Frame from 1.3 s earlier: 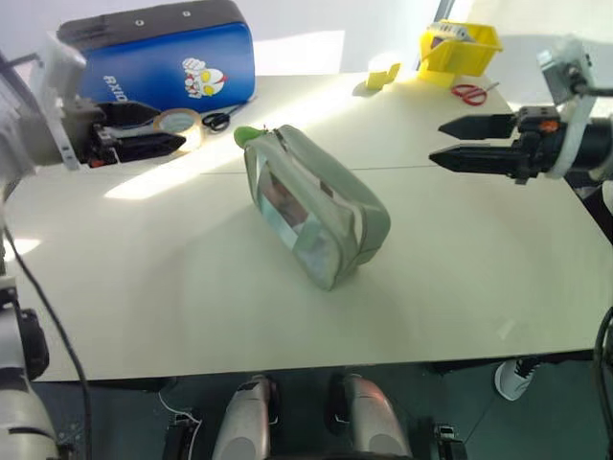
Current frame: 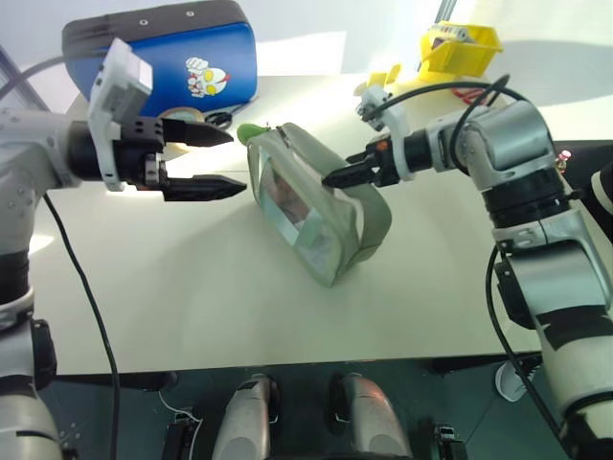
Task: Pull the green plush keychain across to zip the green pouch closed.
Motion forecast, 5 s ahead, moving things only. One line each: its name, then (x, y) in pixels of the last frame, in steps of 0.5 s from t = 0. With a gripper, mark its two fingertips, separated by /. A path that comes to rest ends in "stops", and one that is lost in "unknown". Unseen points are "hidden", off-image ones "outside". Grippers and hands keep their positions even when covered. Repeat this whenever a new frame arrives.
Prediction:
green pouch with clear window: (319, 202) (306, 186) (300, 173) (294, 168) stops
green plush keychain: (252, 134) (228, 159) (220, 165) (212, 155) (210, 155) (211, 156) (224, 148) (247, 136) (260, 127) stops
left gripper: (247, 186)/(234, 139) (245, 187)/(231, 140) (247, 183)/(232, 136) (246, 176)/(232, 131) (215, 151)/(192, 112) (200, 155)/(172, 130) (222, 161)/(200, 147) (253, 150)/(241, 141) (267, 150)/(259, 137) (251, 154)/(245, 145) (239, 157)/(233, 152)
right gripper: (322, 182)/(327, 178) (308, 162)/(312, 157) (298, 154)/(307, 127) (309, 145)/(318, 102) (300, 152)/(305, 127) (289, 156)/(292, 148) stops

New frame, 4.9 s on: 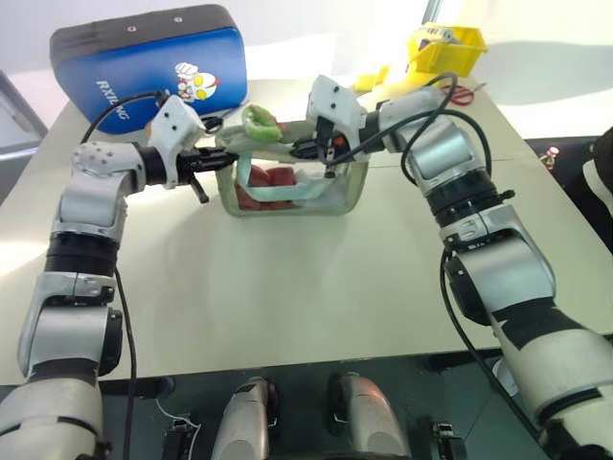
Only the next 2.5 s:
green plush keychain: (261, 124) (262, 122) (262, 121) (279, 122) (321, 155) (362, 187)
right gripper: (289, 153)/(292, 147) (278, 147)/(282, 139) (264, 138)/(268, 130) (272, 133)/(276, 126) (312, 161)/(317, 155) (353, 190)/(357, 184)

